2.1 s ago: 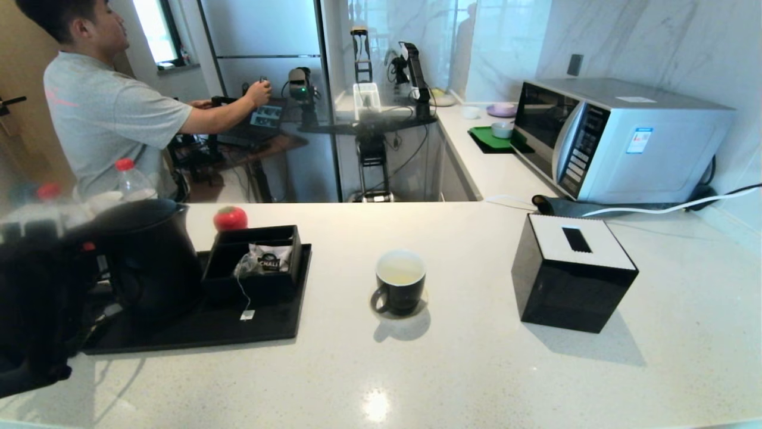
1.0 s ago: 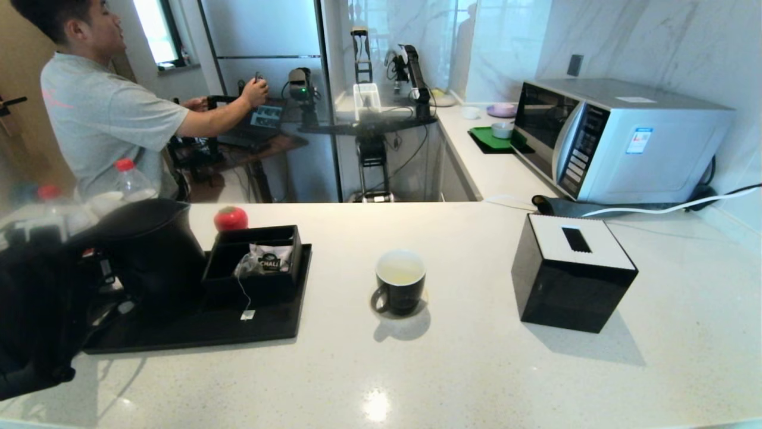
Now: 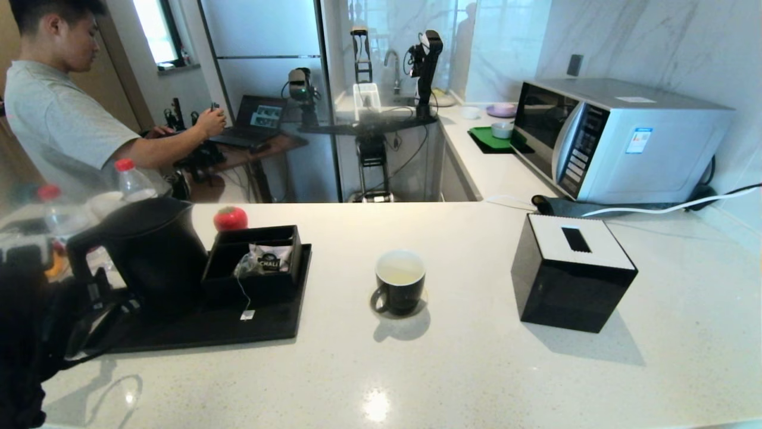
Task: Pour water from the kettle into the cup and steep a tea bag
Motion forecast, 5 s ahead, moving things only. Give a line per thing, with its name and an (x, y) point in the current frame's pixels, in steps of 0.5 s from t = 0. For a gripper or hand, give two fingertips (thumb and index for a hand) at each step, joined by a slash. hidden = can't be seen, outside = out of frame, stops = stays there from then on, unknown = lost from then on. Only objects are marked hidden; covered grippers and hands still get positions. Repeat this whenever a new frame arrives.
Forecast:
hand on the right: (212, 110)/(223, 111) (208, 115)/(220, 117) (206, 114)/(220, 119) (207, 119)/(219, 120) (207, 119)/(219, 120) (206, 118)/(218, 120) (208, 120)/(220, 120) (207, 120)/(219, 120) (208, 109)/(220, 109) (215, 87)/(227, 88) (222, 81)/(234, 79)
hand on the left: (158, 132)/(169, 129) (161, 138)/(173, 137) (160, 144)/(171, 142) (160, 144)/(171, 142) outside outside outside (160, 144)/(171, 142) (162, 133)/(172, 130) (160, 122)/(168, 116) (165, 115)/(174, 109)
robot's left gripper: (25, 289)/(102, 271) (18, 313)/(60, 302) (68, 273)/(71, 273) (138, 217)/(140, 217) (152, 214)/(154, 214) (168, 186)/(170, 186) (162, 227)/(164, 227) (150, 257)/(155, 257) (177, 263)/(220, 264) (201, 261)/(253, 262) (214, 265)/(266, 267)

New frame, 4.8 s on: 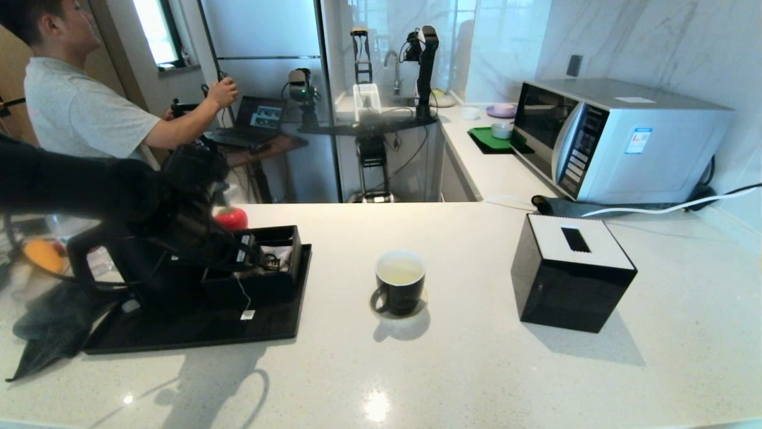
mesh tea bag with string and tag: (248, 263) (248, 263) (248, 263) (248, 263) (249, 265) (251, 266) (254, 264) (249, 254) (234, 237) (232, 224) (229, 211)
hand on the right: (220, 81)/(232, 80) (225, 80)/(237, 79) (236, 79)/(248, 77) (245, 79)/(258, 77) (250, 79)/(263, 77) (254, 79)/(266, 78) (257, 80)/(269, 80) (257, 80)/(269, 80) (252, 80)/(264, 79) (243, 89)/(256, 92) (235, 98)/(249, 104)
hand on the left: (164, 117)/(173, 111) (167, 113)/(177, 107) (175, 108)/(186, 104) (185, 106)/(196, 103) outside outside outside outside outside outside (176, 117)/(188, 113)
robot's left gripper: (211, 263)/(263, 265) (217, 268)/(269, 269) (221, 270)/(274, 271) (223, 267)/(276, 268) (225, 268)/(274, 269) (246, 268)/(254, 268) (249, 268)/(250, 268) (251, 258)/(253, 258) (237, 240)/(239, 240) (232, 213)/(234, 213) (230, 197)/(232, 197)

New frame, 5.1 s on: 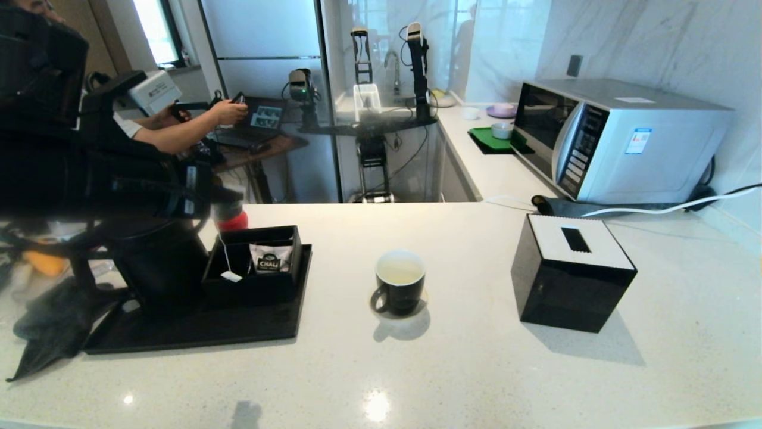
mesh tea bag with string and tag: (229, 207) (272, 214) (300, 223) (316, 220) (325, 221) (335, 212) (346, 204) (349, 196) (354, 178) (356, 163) (360, 162)
hand on the right: (232, 100)/(246, 107) (244, 98)/(247, 111) (242, 108)/(249, 114) (256, 108)/(254, 118) (262, 110)/(258, 121) (264, 112)/(261, 122) (264, 113)/(263, 122) (263, 111)/(262, 120) outside outside outside
robot's left gripper: (232, 197)/(234, 197) (277, 204)/(279, 205) (306, 211)/(308, 212) (322, 207)/(325, 208) (333, 209)/(336, 210) (344, 186)/(346, 186) (350, 191)/(352, 192) (356, 181)/(358, 182) (360, 166)/(362, 166) (363, 147)/(366, 147) (365, 147)/(367, 147)
robot's right gripper: outside outside outside outside outside (690, 266)/(691, 266) (503, 231)/(504, 230) (421, 241)/(441, 217) (360, 251)/(396, 213) (318, 259)/(363, 212) (305, 276)/(353, 224)

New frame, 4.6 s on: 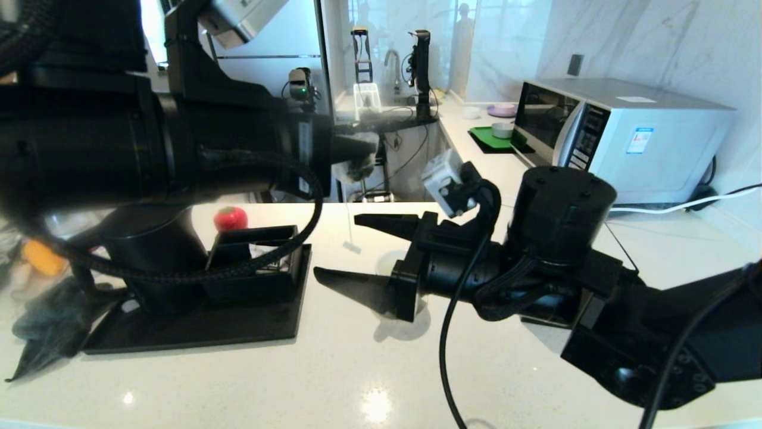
mesh tea bag with string and tag: (356, 160) (360, 162) (365, 165) (365, 169) (363, 173) (359, 191) (351, 244) (352, 269) (364, 251) (364, 248) (368, 245)
robot's left gripper: (364, 147)/(366, 147) (365, 147)/(367, 147) (374, 150)/(376, 151) (373, 152)/(375, 152) (371, 161)/(373, 162) (366, 174)/(368, 175) (359, 239)/(361, 240) (358, 256)/(360, 257) (368, 238)/(370, 239) (366, 236)/(368, 237) (363, 224)/(365, 225)
robot's right gripper: (313, 267)/(359, 218) (305, 278)/(352, 226) (305, 283)/(352, 230) (319, 267)/(342, 241) (331, 256)/(333, 255) (335, 256)/(336, 255) (354, 239)/(355, 238) (362, 214)/(363, 213) (365, 198)/(366, 198) stops

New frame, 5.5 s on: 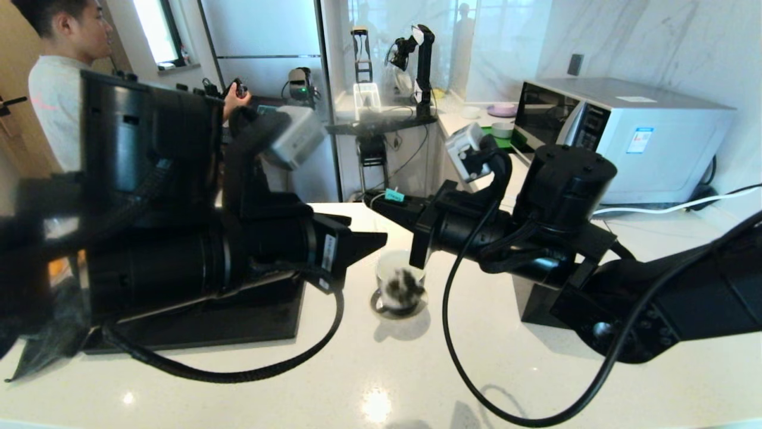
mesh tea bag with string and tag: (402, 287) (361, 284) (394, 292) (410, 308) (366, 289) (405, 298) (368, 293) (397, 289) (406, 296) (375, 294) (379, 282)
hand on the right: (235, 83)/(249, 94) (248, 99)/(255, 112) (235, 73)/(248, 82) (246, 91)/(257, 103) (249, 96)/(259, 108) (233, 73)/(246, 83) (229, 70)/(242, 79) (229, 79)/(241, 85) (235, 89)/(246, 99) (242, 100)/(248, 109) (245, 102)/(250, 111)
robot's left gripper: (348, 221)/(386, 235) (324, 233)/(380, 254) (289, 240)/(342, 256) (289, 249)/(291, 249) (257, 240)/(258, 241) (213, 252)/(215, 252) (148, 325)/(150, 325) (92, 359)/(94, 358) (49, 403)/(51, 402) outside outside
robot's right gripper: (366, 197)/(367, 196) (367, 198)/(368, 197) (367, 199)/(368, 198) (371, 200)/(372, 199) (376, 201)/(377, 200) (377, 207)/(378, 207) (376, 209)/(377, 208) (380, 203)/(381, 202) (383, 202)/(384, 201) (389, 199)/(390, 199) (397, 193)/(398, 193)

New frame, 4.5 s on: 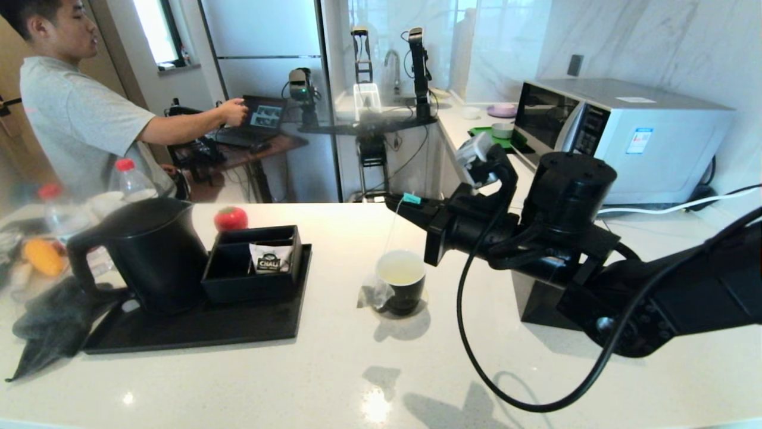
mesh tea bag with string and tag: (375, 294) (378, 283) (382, 271) (385, 263) (387, 266) (389, 268) (398, 265) (410, 262) (402, 276) (401, 282) (401, 283)
hand on the right: (242, 100)/(248, 108) (245, 102)/(250, 111) (249, 104)/(253, 113) (251, 106)/(255, 114) (249, 106)/(255, 113) (248, 105)/(255, 112) (246, 102)/(253, 108) (249, 89)/(254, 97) (261, 78)/(266, 89) (275, 89)/(285, 91) (276, 89)/(285, 88)
hand on the left: outside outside outside outside outside outside outside (181, 106)/(197, 98) (194, 103)/(209, 93) (212, 105)/(225, 97) (214, 106)/(225, 98)
robot's right gripper: (389, 199)/(390, 198) (397, 194)/(397, 193) (395, 168)/(397, 168) (388, 174)/(389, 173) (385, 188)/(386, 187) (395, 185)/(396, 185) (402, 179)/(403, 179) (401, 186)/(402, 185) (402, 214)/(403, 213) (402, 238)/(403, 238) (399, 238)/(400, 238)

